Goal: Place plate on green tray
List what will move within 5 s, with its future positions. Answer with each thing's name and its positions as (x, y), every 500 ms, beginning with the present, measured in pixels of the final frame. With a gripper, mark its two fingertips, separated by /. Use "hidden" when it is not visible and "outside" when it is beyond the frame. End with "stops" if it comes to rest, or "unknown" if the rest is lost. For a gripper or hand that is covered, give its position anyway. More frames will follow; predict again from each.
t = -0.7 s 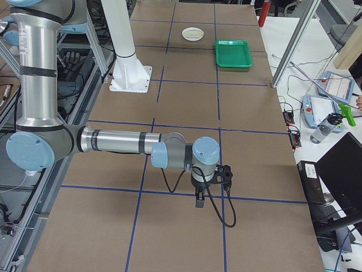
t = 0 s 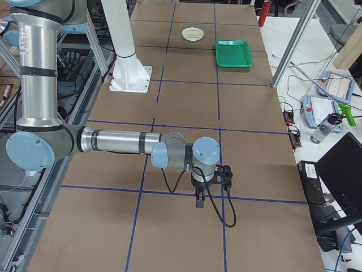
white plate with yellow utensil: (193, 34) (193, 34) (193, 34) (193, 34) (193, 34) (195, 33) (197, 32) (214, 36) (228, 44) (231, 49) (233, 53)
right gripper: outside outside (194, 20)/(194, 19) (193, 28)/(193, 26) (193, 30)/(193, 29) (196, 29)/(196, 27) (199, 27)/(199, 26) (215, 31)/(215, 30) (228, 37)/(228, 36) (231, 41)/(231, 40) (232, 42)/(232, 40)

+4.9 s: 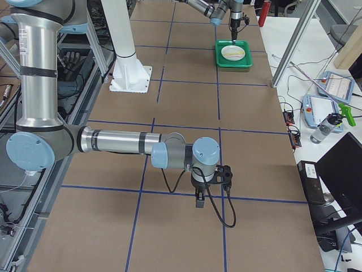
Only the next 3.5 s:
right gripper: (234, 45)/(234, 43) (224, 29)/(224, 28) (216, 15)/(216, 14) outside outside outside outside outside

